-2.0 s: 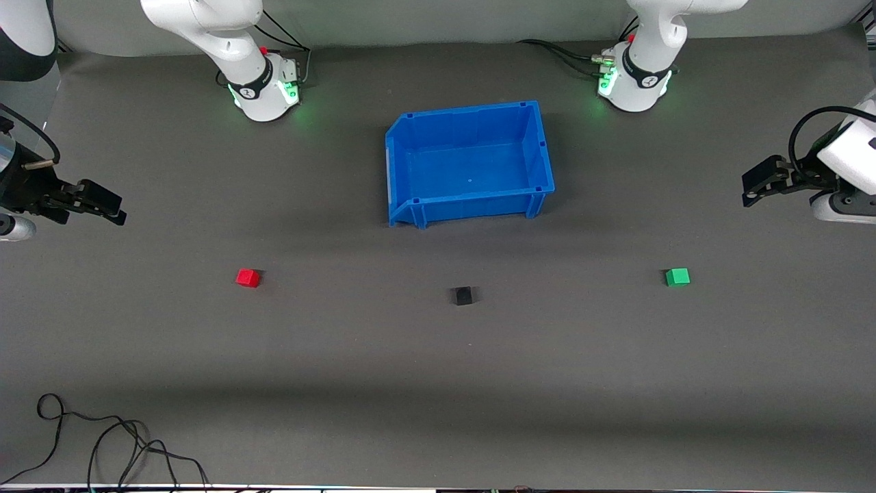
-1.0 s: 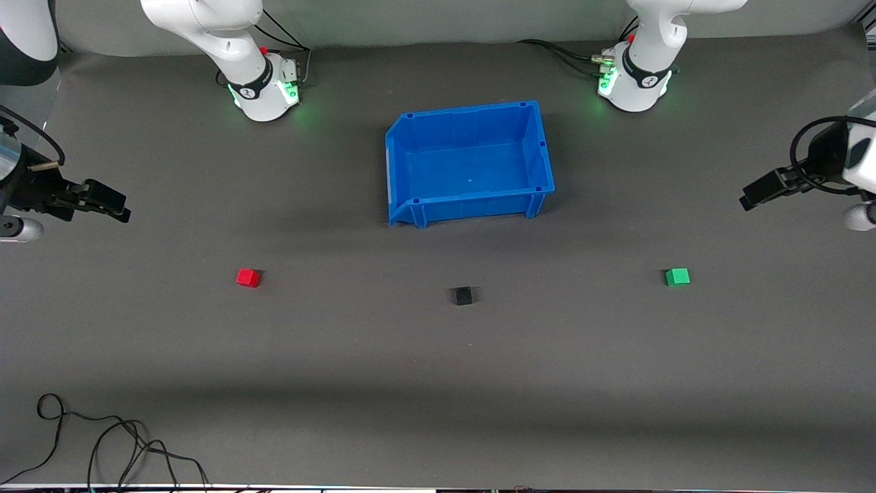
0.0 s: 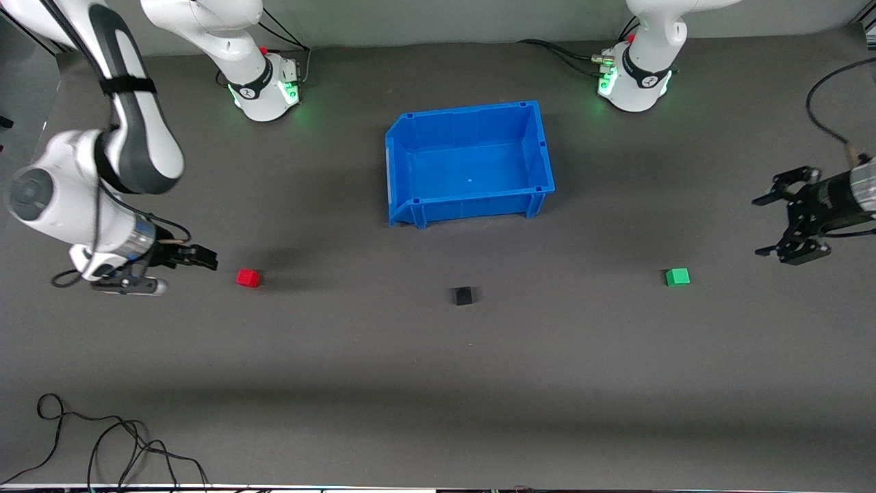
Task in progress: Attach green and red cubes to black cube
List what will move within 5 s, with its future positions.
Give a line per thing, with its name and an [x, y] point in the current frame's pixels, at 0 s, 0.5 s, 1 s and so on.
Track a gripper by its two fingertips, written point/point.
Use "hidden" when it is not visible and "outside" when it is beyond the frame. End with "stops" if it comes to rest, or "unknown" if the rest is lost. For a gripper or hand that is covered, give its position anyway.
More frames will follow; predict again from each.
red cube: [248, 278] [248, 278] [250, 279] [250, 279] [249, 279] [259, 282] [285, 288] [330, 297] [383, 300] [423, 294] [438, 298]
green cube: [677, 277] [677, 277] [677, 277] [677, 277] [677, 278] [680, 281] [686, 289] [651, 294] [583, 294] [518, 287] [491, 286]
robot's left gripper: [759, 251]/[755, 205] [726, 279]/[714, 240] [699, 294]/[687, 259] [690, 296]/[679, 262] [681, 291]/[675, 271] [680, 289]/[676, 275] [686, 299]/[681, 285] [667, 308]/[663, 293] [580, 307]/[578, 292] [515, 295]/[514, 281] [488, 299]/[486, 285]
robot's right gripper: [176, 265]/[214, 266] [204, 279]/[238, 282] [226, 286]/[255, 289] [235, 287]/[254, 289] [239, 287]/[253, 289] [239, 289]/[253, 290] [265, 295]/[276, 302] [321, 295]/[327, 307] [376, 301]/[379, 315] [418, 287]/[419, 302] [430, 295]/[430, 310]

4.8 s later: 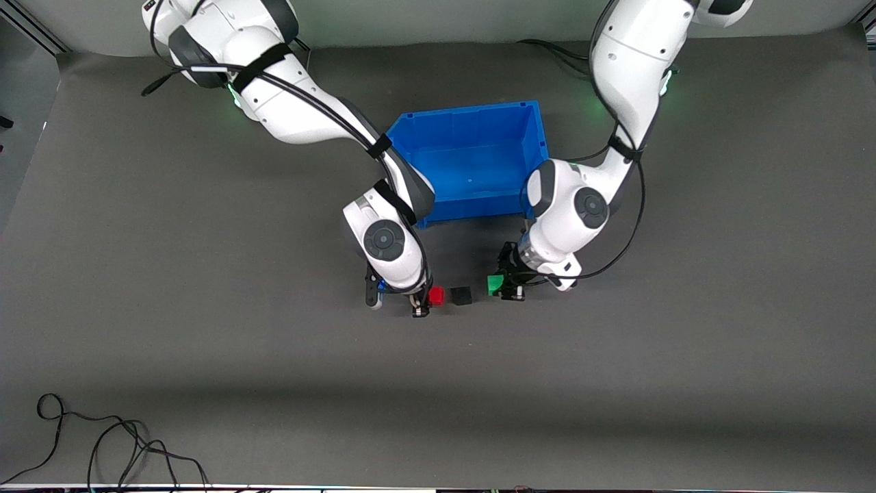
red cube: [435, 296] [442, 303] [445, 306] [444, 309] stops
green cube: [495, 285] [483, 289] [476, 291] [475, 297] [475, 303] stops
robot's left gripper: [494, 294]/[493, 280] [480, 301]/[479, 287] [475, 299]/[473, 286] [477, 307]/[475, 294] [475, 311]/[472, 297] [476, 315]/[473, 301] [480, 322]/[475, 295] [523, 329]/[528, 293] [652, 286]/[677, 254] [721, 236]/[767, 223] [752, 207]/[809, 205]
robot's right gripper: [427, 291]/[427, 305] [436, 300]/[436, 314] [437, 300]/[436, 315] [436, 305]/[436, 319] [436, 307]/[436, 321] [434, 304]/[434, 328] [426, 311]/[426, 341] [376, 302]/[385, 335] [264, 254]/[290, 283] [134, 211]/[174, 228] [47, 198]/[92, 207]

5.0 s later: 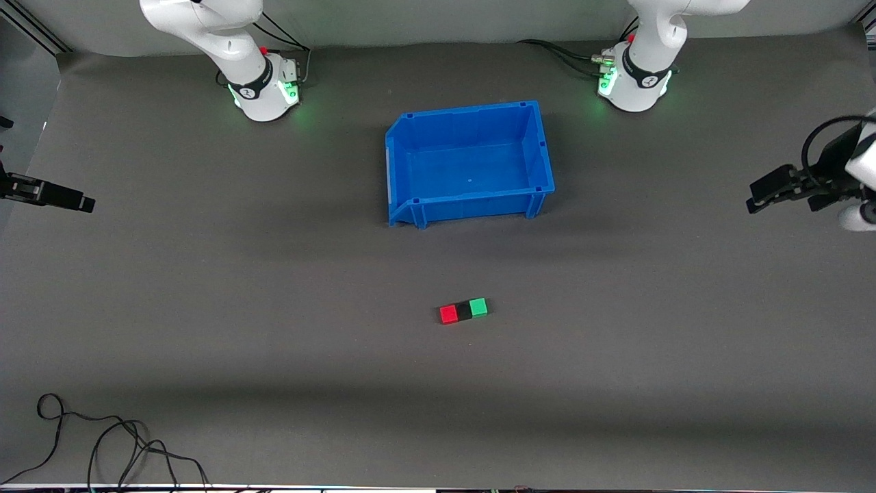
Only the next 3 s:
robot's left gripper: [751, 209]/[808, 206] [737, 191]/[798, 192] [751, 190]/[812, 191] stops
robot's right gripper: [49, 198]/[93, 207] [53, 210]/[98, 218] [54, 206]/[102, 214] [63, 206]/[111, 212] [67, 205]/[116, 211] stops

